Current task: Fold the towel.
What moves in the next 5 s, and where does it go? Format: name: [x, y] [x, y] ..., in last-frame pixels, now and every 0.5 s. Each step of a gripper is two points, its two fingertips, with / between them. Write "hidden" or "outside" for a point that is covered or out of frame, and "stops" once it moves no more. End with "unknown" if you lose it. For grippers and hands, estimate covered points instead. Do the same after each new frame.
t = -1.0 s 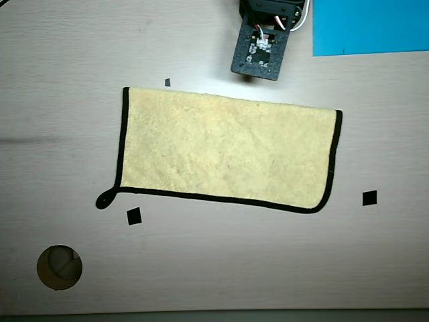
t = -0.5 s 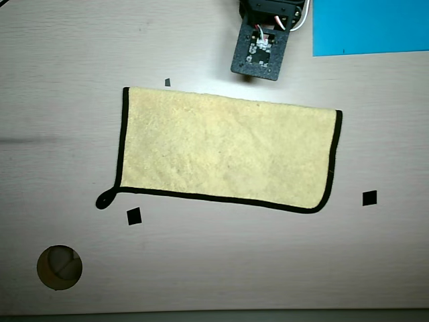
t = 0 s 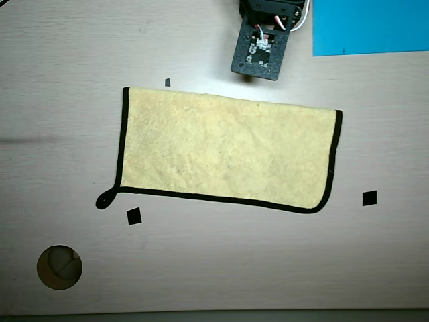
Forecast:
yellow towel with black trim: [229, 150] [229, 150] [229, 150] [229, 150] [229, 150] [229, 150] [229, 150] [229, 151] [229, 152] [231, 153] [242, 157]
gripper: [258, 39]/[258, 39] [258, 39]/[258, 39] [258, 39]/[258, 39] [243, 39]/[243, 39] [199, 40]/[193, 56] [170, 79]/[156, 95] [152, 90]/[139, 110] [147, 104]/[139, 116] [148, 107]/[146, 112] [159, 125]/[159, 125] [187, 137]/[187, 137]

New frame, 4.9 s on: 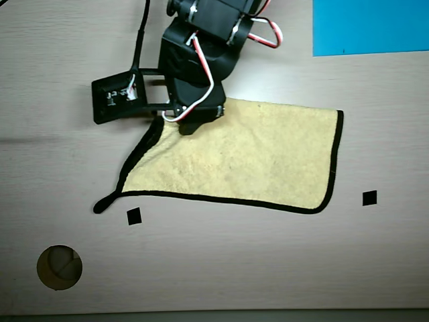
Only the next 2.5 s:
yellow towel with black trim: [237, 156] [260, 164] [275, 170] [288, 163] [293, 158] [295, 156]
gripper: [179, 131]/[179, 132] [242, 162]/[242, 163] [293, 159]/[293, 159] [321, 144]/[322, 144] [325, 120]/[338, 133] [316, 107]/[345, 138]

